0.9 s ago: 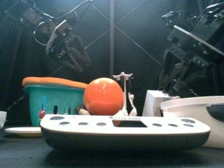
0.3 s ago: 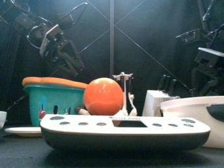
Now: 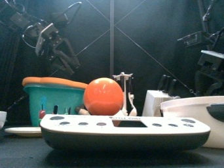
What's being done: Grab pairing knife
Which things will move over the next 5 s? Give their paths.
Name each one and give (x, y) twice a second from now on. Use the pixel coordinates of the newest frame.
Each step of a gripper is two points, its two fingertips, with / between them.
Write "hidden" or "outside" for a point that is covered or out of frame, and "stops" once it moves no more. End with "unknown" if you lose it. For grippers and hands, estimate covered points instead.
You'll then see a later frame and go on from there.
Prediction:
left gripper: (72, 74)/(79, 67) (69, 75)/(76, 68) (69, 75)/(75, 68) (69, 75)/(75, 68) (69, 76)/(75, 68) (68, 77)/(74, 70) (68, 78)/(73, 71) (67, 78)/(73, 71) (67, 79)/(73, 72) (66, 80)/(72, 74) (66, 81)/(71, 75)
right gripper: (197, 101)/(204, 102) (194, 100)/(201, 101) (191, 97)/(196, 99) (178, 84)/(190, 84) (159, 71)/(173, 73) (153, 66)/(167, 71) (157, 61)/(167, 66) (164, 60)/(167, 63) (163, 69)/(166, 71) (163, 76)/(165, 78) (170, 77)/(173, 79)

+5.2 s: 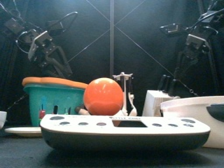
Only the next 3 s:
right gripper: (175, 77)/(178, 79) (174, 75)/(182, 78) (172, 79)/(182, 80) (170, 84)/(180, 84) (168, 86)/(178, 86) (169, 88)/(174, 89) (169, 90)/(172, 90)

